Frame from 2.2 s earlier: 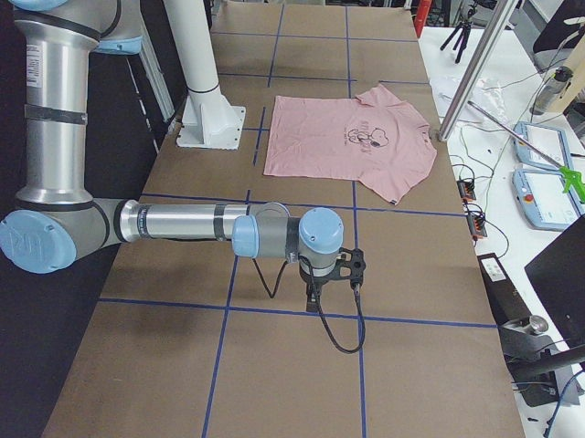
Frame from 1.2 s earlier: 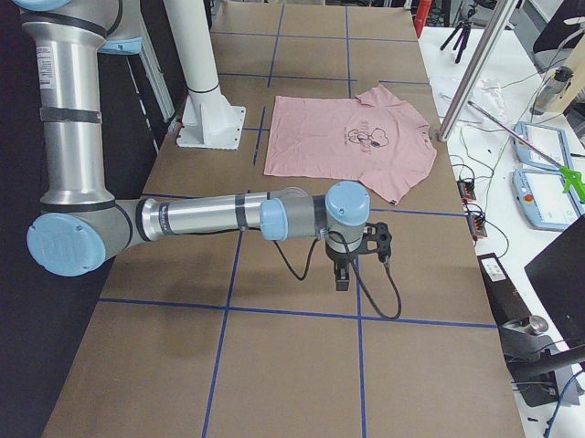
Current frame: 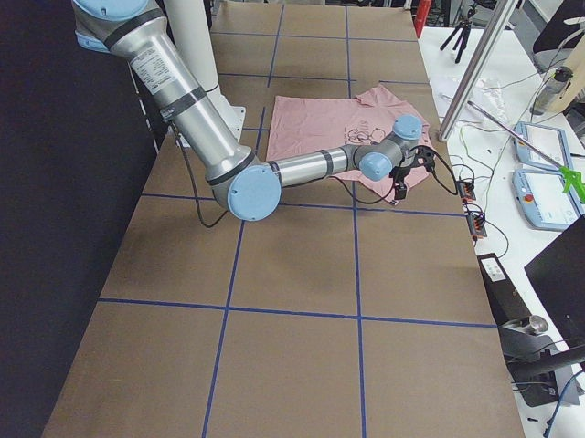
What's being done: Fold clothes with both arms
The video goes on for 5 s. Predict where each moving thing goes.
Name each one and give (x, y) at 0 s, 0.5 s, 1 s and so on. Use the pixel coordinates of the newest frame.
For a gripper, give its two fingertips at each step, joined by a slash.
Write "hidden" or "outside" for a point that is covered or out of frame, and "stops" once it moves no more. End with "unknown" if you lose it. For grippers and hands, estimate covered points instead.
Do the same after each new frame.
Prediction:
robot's left gripper: (368, 3)/(361, 8) (368, 3)/(361, 8) (368, 3)/(361, 8) (368, 3)/(361, 8) (368, 3)/(361, 8) (368, 3)/(361, 8) (368, 2)/(361, 7) (368, 2)/(361, 7) (372, 8)/(367, 14) (370, 45)/(370, 52) (373, 72)/(374, 81)
robot's right gripper: (391, 179)/(397, 199) (392, 185)/(398, 204) (391, 191)/(397, 208) (390, 196)/(394, 208) (394, 197)/(394, 198) (396, 172)/(396, 173) (392, 144)/(392, 144) (391, 140)/(393, 144) (386, 134)/(389, 148) (381, 136)/(381, 153) (376, 149)/(378, 170)

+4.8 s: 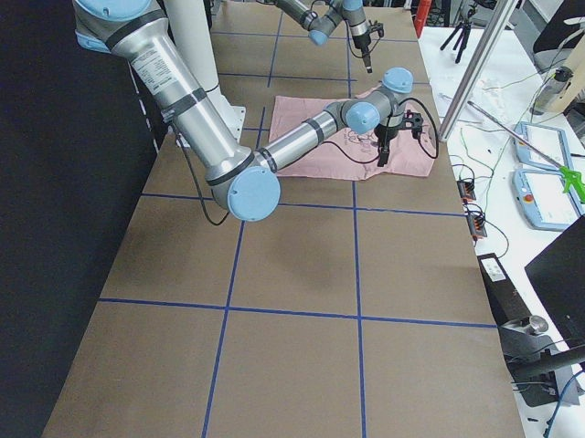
robot's left gripper: (369, 66)/(370, 75) (378, 78)/(380, 87) (378, 81)/(380, 89) (380, 83)/(381, 90) (381, 88)/(381, 88) (388, 88)/(388, 89) (388, 107)/(388, 107) (386, 114)/(386, 114) (386, 112)/(389, 115) (366, 98)/(372, 104) (340, 79)/(343, 85)
robot's right gripper: (379, 146)/(380, 166) (374, 149)/(377, 171) (374, 149)/(377, 170) (374, 149)/(377, 170) (374, 150)/(377, 171) (375, 151)/(377, 172) (374, 153)/(377, 174) (374, 156)/(376, 177) (374, 157)/(376, 178) (362, 158)/(363, 180) (324, 154)/(321, 174)

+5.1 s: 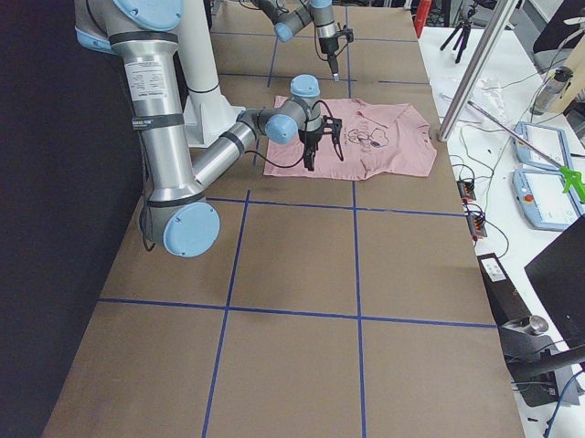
robot's left gripper: (335, 77)/(338, 83) (329, 74)/(330, 81) (326, 76)/(328, 82) (322, 79)/(325, 85) (322, 80)/(325, 86) (322, 79)/(325, 85) (322, 80)/(325, 85) (315, 83)/(318, 89) (286, 89)/(292, 97) (277, 95)/(283, 105) (276, 96)/(283, 105)
robot's right gripper: (317, 152)/(313, 171) (289, 147)/(284, 165) (279, 155)/(275, 171) (274, 165)/(269, 181) (271, 167)/(266, 182) (269, 170)/(266, 180) (268, 173)/(268, 174) (269, 164)/(269, 165) (271, 161)/(271, 161) stops

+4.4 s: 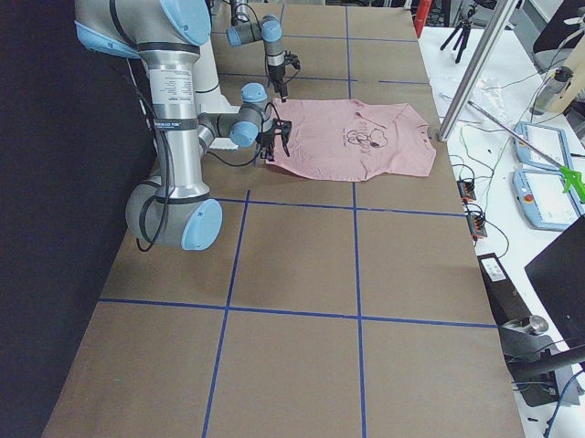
pink T-shirt: (349, 139) (349, 139) (349, 139) (349, 139) (345, 137) (336, 134) (327, 131) (324, 130) (334, 132) (343, 133) (348, 134)
robot's left gripper: (277, 95)/(283, 104) (276, 96)/(283, 105) (276, 96)/(282, 106) (276, 99)/(280, 105) (277, 101)/(278, 101) (273, 95)/(273, 95) (259, 80)/(259, 80) (257, 71)/(257, 71) (283, 70)/(283, 70) (321, 73)/(321, 73) (357, 77)/(357, 77)
robot's right gripper: (272, 160)/(272, 161) (272, 160)/(272, 161) (273, 160)/(273, 161) (273, 160)/(273, 160) (273, 160)/(273, 160) (270, 152)/(270, 152) (251, 142)/(251, 142) (248, 137)/(248, 138) (292, 135)/(292, 136) (344, 137)/(344, 137) (380, 148)/(380, 148)

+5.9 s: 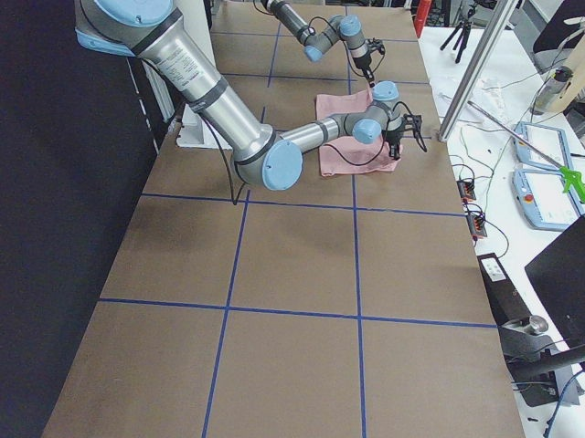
pink T-shirt: (357, 134) (357, 134) (358, 135) (358, 136) (358, 136) (358, 136) (358, 136) (358, 136) (358, 136) (345, 140) (317, 148)
robot's left gripper: (372, 87)/(372, 87) (374, 88)/(374, 89) (372, 86)/(376, 91) (371, 82)/(376, 91) (367, 85)/(372, 93) (362, 88)/(368, 96) (361, 89)/(367, 96) stops
robot's right gripper: (397, 158)/(397, 159) (396, 154)/(396, 155) (392, 156)/(392, 164) (375, 147)/(375, 166) (341, 150)/(340, 167) (330, 159)/(329, 175) (328, 164)/(327, 179) (327, 168)/(327, 177) (325, 168)/(325, 172) (305, 169)/(305, 170) (244, 168)/(244, 169)

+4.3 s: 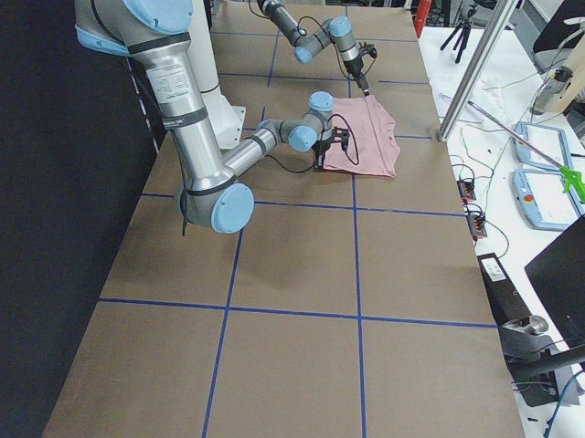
pink T-shirt: (357, 136) (330, 145) (302, 153) (281, 160) (281, 160) (281, 160) (282, 160) (287, 156) (292, 151) (311, 144) (328, 137)
robot's left gripper: (361, 89)/(367, 96) (360, 89)/(366, 96) (354, 90)/(359, 97) (335, 94)/(340, 101) (299, 102)/(306, 111) (289, 110)/(296, 119) (291, 112)/(296, 119) (297, 114)/(297, 114) (315, 106)/(315, 106) (348, 101)/(348, 101) (378, 105)/(378, 105)
robot's right gripper: (320, 168)/(320, 169) (271, 171)/(271, 171) (222, 161)/(222, 163) (234, 141)/(232, 155) (270, 126)/(266, 146) (281, 122)/(276, 143) (283, 122)/(278, 143) (283, 122)/(278, 143) (284, 123)/(278, 143) (285, 124)/(279, 144) (288, 127)/(283, 147)

